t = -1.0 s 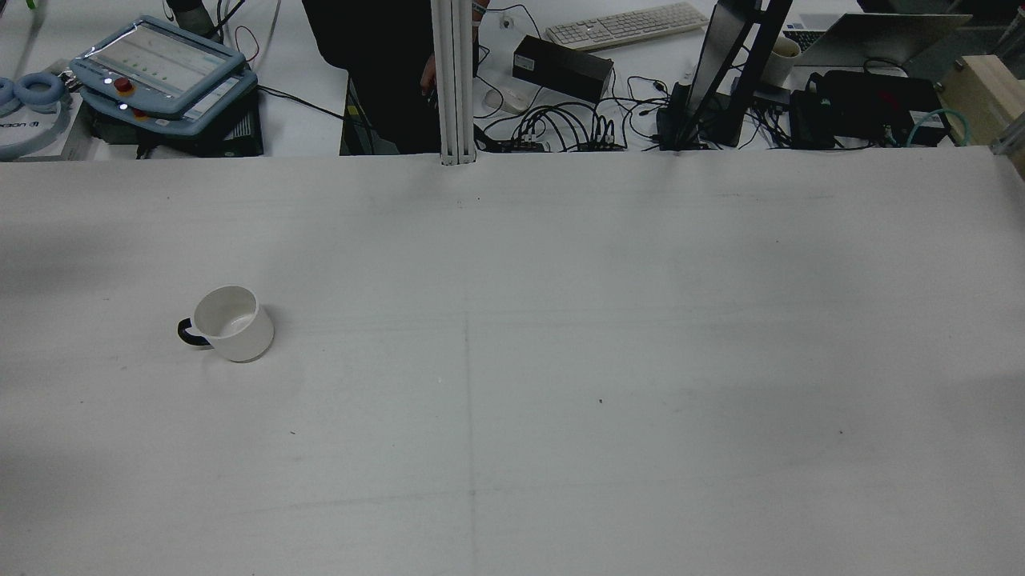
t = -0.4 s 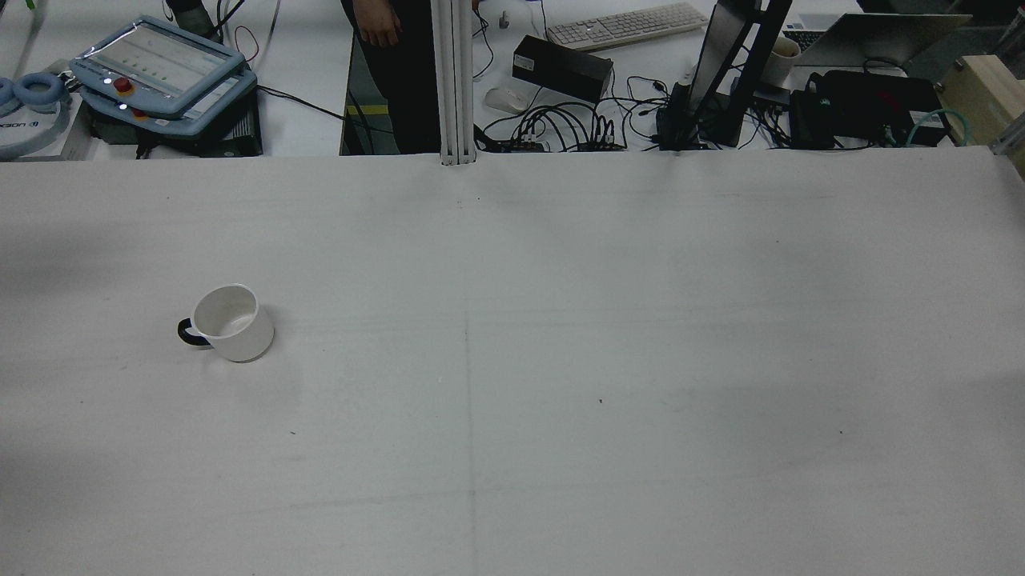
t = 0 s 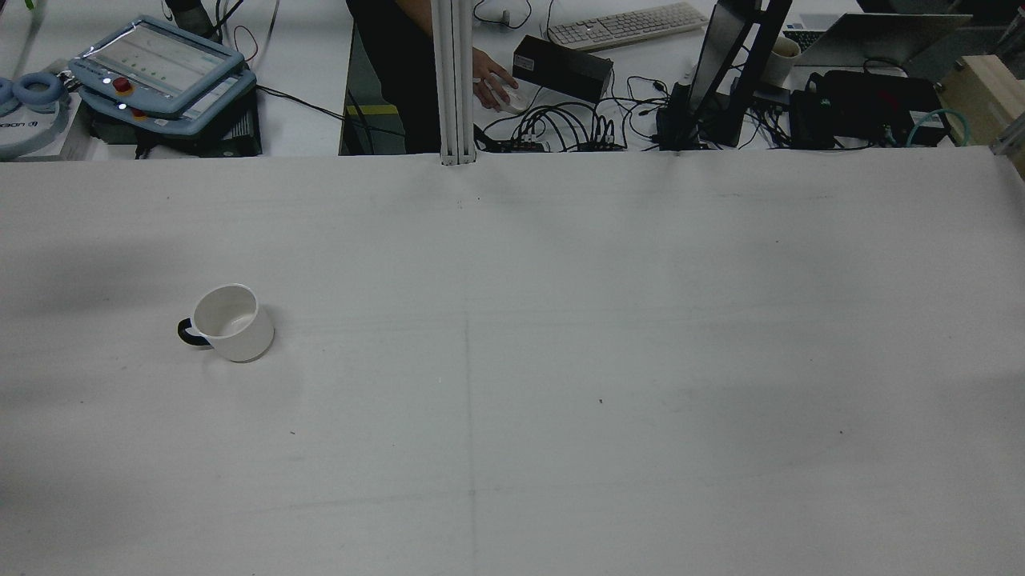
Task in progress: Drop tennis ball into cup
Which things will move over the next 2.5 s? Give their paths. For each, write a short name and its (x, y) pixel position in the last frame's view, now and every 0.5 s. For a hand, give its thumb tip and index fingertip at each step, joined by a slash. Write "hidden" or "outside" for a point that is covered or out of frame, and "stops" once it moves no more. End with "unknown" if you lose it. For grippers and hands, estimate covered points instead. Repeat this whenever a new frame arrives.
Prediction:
yellow-green tennis ball: hidden (77, 226) (145, 264) (155, 252) (168, 260) (178, 266)
left hand (five-fingered robot hand): outside (123, 237)/(126, 219) (185, 275)/(188, 258) (196, 259)/(200, 239) (200, 254)/(213, 206) (203, 250)/(223, 179)

